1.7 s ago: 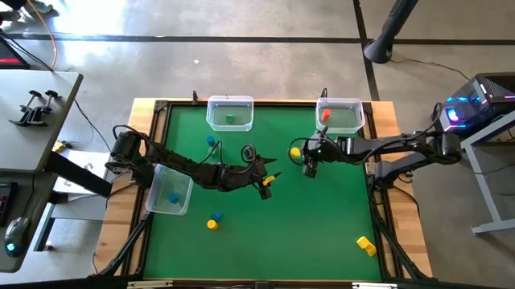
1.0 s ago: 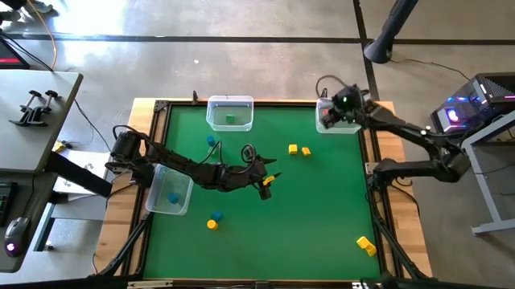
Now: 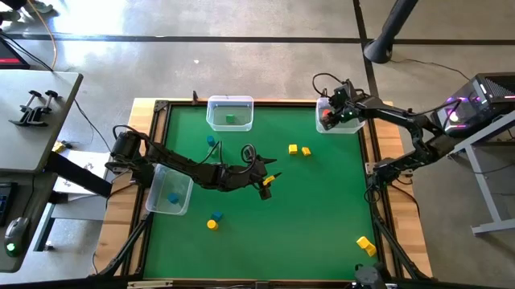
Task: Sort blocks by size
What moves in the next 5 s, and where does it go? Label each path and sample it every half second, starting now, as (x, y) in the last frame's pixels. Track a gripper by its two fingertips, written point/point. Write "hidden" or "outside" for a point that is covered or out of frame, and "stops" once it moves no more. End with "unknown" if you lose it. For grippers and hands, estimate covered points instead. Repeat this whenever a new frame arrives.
large yellow cube: (363, 242) (363, 242) (363, 242) (363, 242) (363, 242) (363, 242) hidden hidden hidden hidden (331, 222)
robot's right gripper: (329, 120)/(335, 117) (329, 120)/(336, 116) (332, 122)/(339, 117) (325, 165)/(330, 158) (333, 209)/(335, 200) (363, 243)/(364, 232) (368, 246)/(367, 235) (372, 249)/(367, 231) (370, 246)/(364, 229) (366, 246)/(361, 230) (350, 238)/(348, 231)

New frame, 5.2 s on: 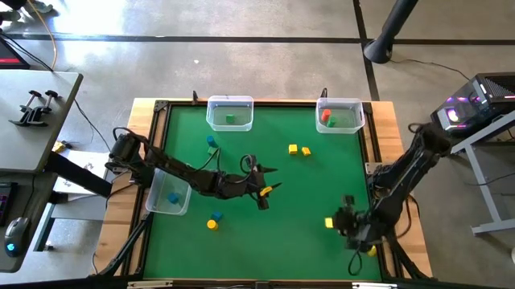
large yellow cube: (331, 222) (307, 201) (304, 200) (303, 202) (301, 203) (300, 204) (287, 201) (247, 185) hidden hidden hidden
robot's left gripper: (278, 170)/(282, 183) (289, 189)/(290, 200) (295, 204)/(293, 213) (298, 200)/(298, 209) (308, 194)/(308, 203) (307, 203)/(307, 207) (290, 194)/(290, 199) (214, 176)/(218, 180) (175, 184)/(180, 186) stops
robot's right gripper: (333, 226)/(333, 219) (305, 207)/(303, 200) (304, 213)/(301, 206) (303, 208)/(300, 202) (303, 209)/(300, 202) (303, 211)/(299, 202) (298, 197)/(298, 185) stops

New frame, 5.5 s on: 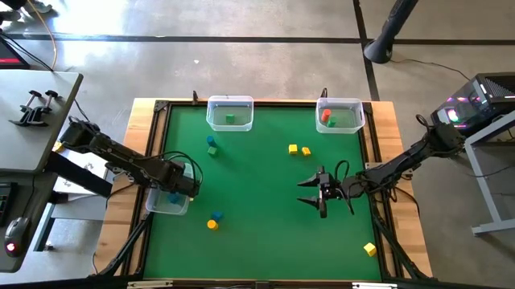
robot's left gripper: (175, 187)/(185, 189) (178, 175)/(186, 178) (213, 151)/(220, 158) (235, 160)/(241, 168) (238, 194)/(241, 203) (199, 209)/(204, 217) (200, 198)/(209, 204) (211, 196)/(220, 204) (212, 210)/(221, 217) stops

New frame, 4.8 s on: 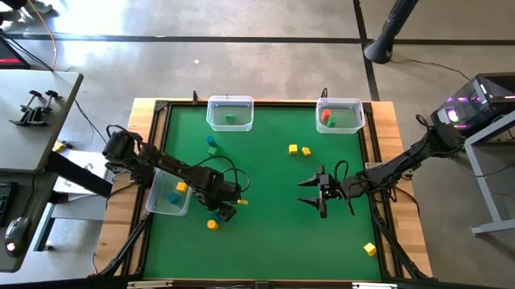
blue cube: (216, 216) (216, 215) hidden hidden hidden hidden (220, 120) (220, 120) hidden hidden (220, 120)
robot's left gripper: (210, 211)/(219, 219) (208, 209)/(215, 215) (206, 199)/(210, 204) (221, 186)/(225, 191) (236, 123)/(241, 127) (219, 114)/(224, 118) (216, 113)/(222, 117) (216, 106)/(223, 111) (232, 110)/(239, 117) (252, 151)/(258, 159) (247, 163)/(253, 170)

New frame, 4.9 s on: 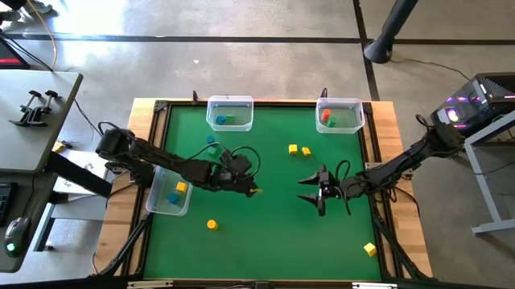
blue cylinder: (211, 141) (211, 141) (211, 141) (211, 141) (211, 141) hidden hidden hidden hidden (282, 172) (291, 178)
robot's left gripper: (250, 163)/(256, 170) (241, 157)/(245, 164) (228, 146)/(234, 151) (218, 140)/(225, 145) (213, 132)/(222, 136) (206, 135)/(215, 139) (207, 137)/(215, 142) (214, 137)/(217, 139) (253, 145)/(254, 148) (280, 168)/(280, 173) (289, 175)/(289, 180)
robot's right gripper: (297, 195)/(298, 184) (297, 192)/(299, 181) (301, 174)/(306, 163) (313, 164)/(319, 153) (310, 171)/(316, 161) (310, 172)/(315, 161) (310, 173)/(315, 162) (310, 173)/(315, 162) (305, 186)/(309, 172) (295, 195)/(297, 180) (292, 185)/(299, 171)

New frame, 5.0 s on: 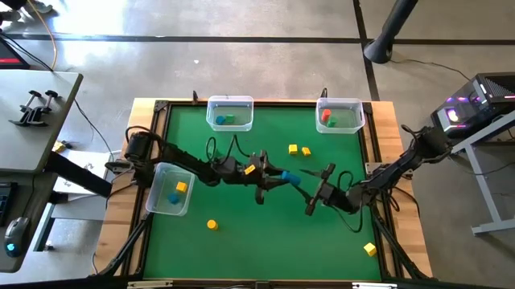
blue cylinder: (291, 178) (291, 180) (310, 150) (331, 119) hidden (344, 122) stops
robot's left gripper: (289, 175)/(289, 180) (289, 176)/(289, 181) (279, 168)/(281, 177) (274, 164)/(277, 173) stops
robot's right gripper: (292, 185)/(299, 171) (291, 187)/(294, 180) (303, 168)/(306, 161) (335, 125)/(340, 121) (345, 118)/(349, 115) (344, 123)/(349, 119) (344, 118)/(348, 113) (334, 103)/(339, 97) (315, 146)/(318, 139) (313, 181)/(313, 172) (327, 210)/(327, 202)

